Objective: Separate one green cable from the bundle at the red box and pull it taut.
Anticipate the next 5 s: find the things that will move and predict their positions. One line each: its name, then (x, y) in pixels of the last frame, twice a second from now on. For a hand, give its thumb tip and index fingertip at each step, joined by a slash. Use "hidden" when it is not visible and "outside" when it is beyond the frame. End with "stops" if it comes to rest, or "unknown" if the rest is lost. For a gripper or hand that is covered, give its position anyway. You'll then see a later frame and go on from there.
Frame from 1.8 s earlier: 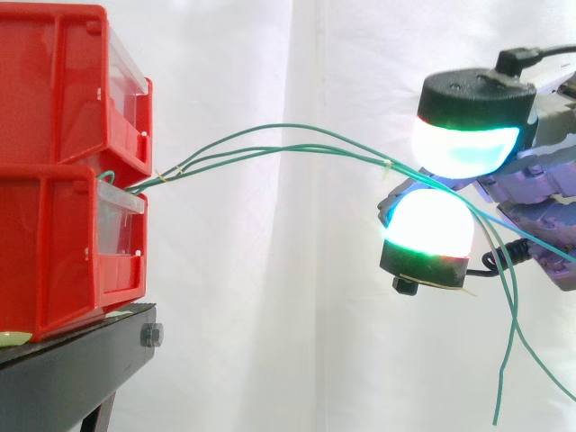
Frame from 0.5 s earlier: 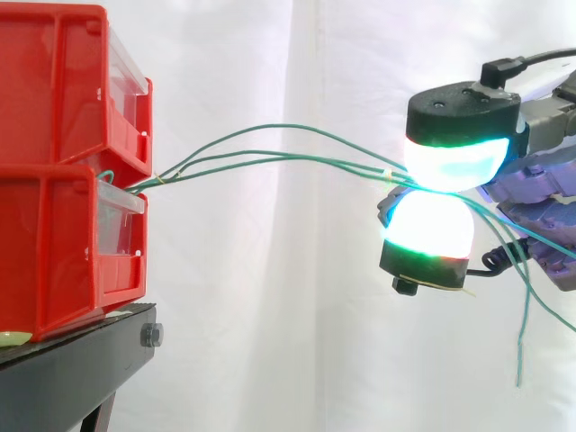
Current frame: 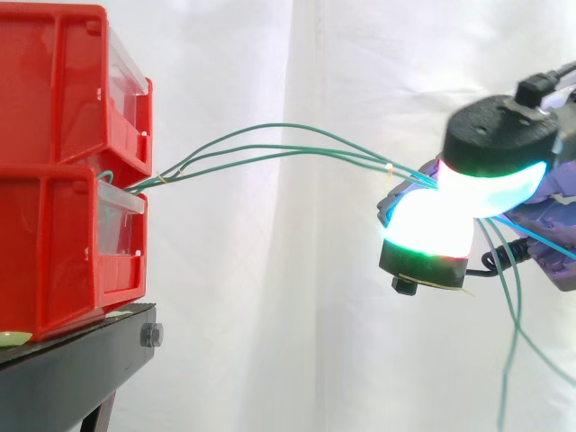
plain green cable: (356, 147) (356, 148) (356, 150) (356, 151) (356, 152) (356, 152) (356, 150) (356, 147) (355, 161) (355, 159) (355, 153)
green cable with yellow tag: (392, 172) (391, 171) (386, 182) (382, 188) (382, 189) (382, 189) (337, 227) (292, 264) (224, 283) (212, 288) (218, 289)
green cable with small tan tie: (392, 166) (387, 165) (382, 173) (374, 175) (373, 176) (373, 176) (382, 171) (391, 167) (375, 176) (307, 231) (241, 284)
robot hand with glowing fingertips: (475, 207)/(430, 200) (412, 127)/(431, 202) (440, 184)/(432, 205) (446, 191)/(432, 207) (446, 191)/(432, 208) (445, 192)/(432, 208) (430, 163)/(430, 205) (414, 134)/(429, 201) (431, 171)/(428, 201) (456, 196)/(428, 200) (465, 194)/(428, 200)

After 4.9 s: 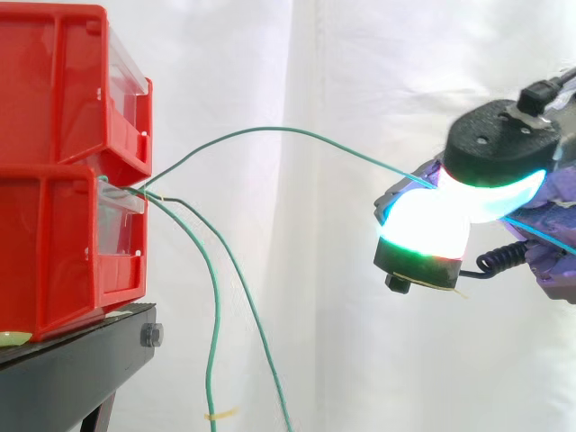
plain green cable: (355, 153) (355, 152) (353, 162) (353, 162) (353, 159) (353, 156) (352, 161) (351, 163) (352, 160) (352, 158) (350, 164)
green cable with yellow tag: (216, 290) (228, 288) (229, 289) (228, 289) (228, 289) (227, 289) (229, 289) (222, 292) (198, 299) (178, 304) (178, 304)
green cable with small tan tie: (244, 284) (231, 281) (216, 287) stops
robot hand with glowing fingertips: (477, 211)/(428, 200) (419, 130)/(428, 199) (431, 170)/(428, 202) (430, 176)/(429, 202) (421, 166)/(429, 202) (412, 155)/(429, 202) (425, 171)/(429, 202) (434, 182)/(429, 202) (428, 175)/(430, 202) (424, 172)/(430, 201) (431, 179)/(427, 200)

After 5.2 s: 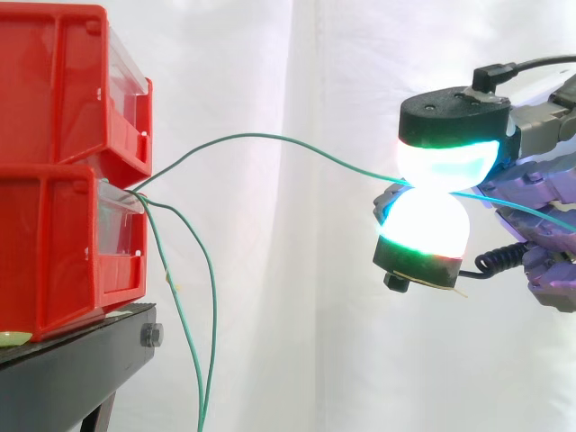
plain green cable: (349, 166) (351, 151) (349, 164) (351, 156) (350, 160) (349, 166) (349, 171) (348, 173) (348, 175) (350, 181) (356, 209)
robot hand with glowing fingertips: (434, 182)/(427, 200) (403, 128)/(428, 198) (429, 172)/(428, 199) (423, 148)/(428, 198) (418, 163)/(428, 197) (425, 177)/(428, 198) (431, 180)/(428, 199) (433, 182)/(428, 200) (433, 184)/(428, 201) (441, 191)/(437, 210) (473, 229)/(475, 247)

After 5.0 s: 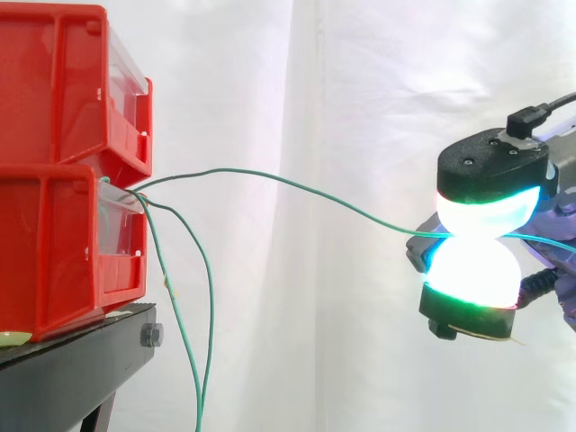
plain green cable: (356, 209) (355, 209) (355, 204) (355, 204) (346, 146) (341, 136) (342, 144) (336, 116) stops
green cable with yellow tag: (175, 304) (168, 304) (167, 304) (163, 304) (163, 304) (152, 302) (134, 298) stops
green cable with small tan tie: (212, 287) (208, 287) (210, 286) (210, 286) (209, 287) (208, 282) (213, 270) (223, 263) stops
robot hand with glowing fingertips: (473, 229)/(475, 247) (502, 233)/(503, 250) (520, 225)/(521, 241) (520, 228)/(520, 245) (464, 164)/(459, 180) (493, 141)/(487, 157) (574, 134)/(571, 151) (573, 96)/(564, 113) (568, 93)/(558, 109) stops

